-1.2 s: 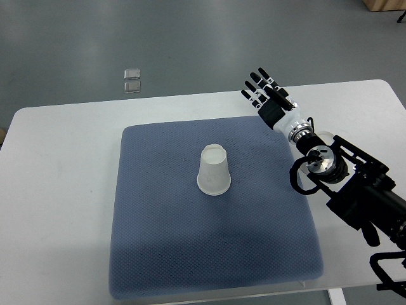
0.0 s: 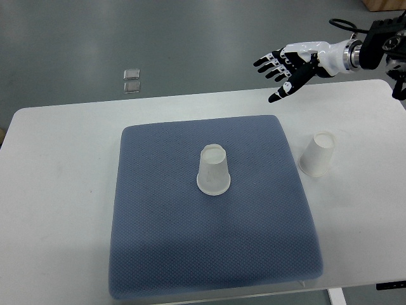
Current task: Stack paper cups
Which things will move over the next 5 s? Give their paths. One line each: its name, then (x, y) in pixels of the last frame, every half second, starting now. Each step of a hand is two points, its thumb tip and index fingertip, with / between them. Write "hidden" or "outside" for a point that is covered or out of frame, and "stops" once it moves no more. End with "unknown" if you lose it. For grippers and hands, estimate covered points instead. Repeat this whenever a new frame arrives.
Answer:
white paper cup: (317, 154) (317, 154) (317, 154) (317, 154) (317, 154) (317, 154) (317, 154) (318, 147) (334, 99) (357, 39) (278, 45)
five-fingered robot hand: (270, 100)/(254, 65) (351, 107)/(308, 81) (358, 92)/(314, 63) (342, 132)/(315, 99) (328, 149)/(308, 115) (328, 158)/(310, 125) (328, 158)/(313, 132) (328, 149)/(315, 129) (347, 99)/(329, 80) (373, 35)/(348, 16) (293, 41)/(267, 20)

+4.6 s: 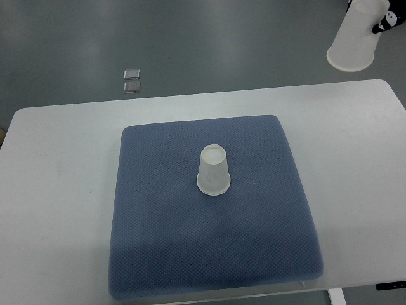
white paper cup: (357, 36) (258, 47) (227, 86) (213, 113) (213, 127) (214, 132) (216, 135) (215, 139) (214, 152) (214, 165) (214, 167)
five-fingered robot hand: (374, 31)/(348, 12) (273, 43)/(247, 22) (239, 82)/(213, 59) (223, 109)/(198, 87) (223, 123)/(200, 102) (225, 129)/(202, 108) (226, 133)/(205, 112) (228, 138)/(204, 116) (224, 117)/(207, 90) (221, 95)/(210, 63) (240, 51)/(248, 32)

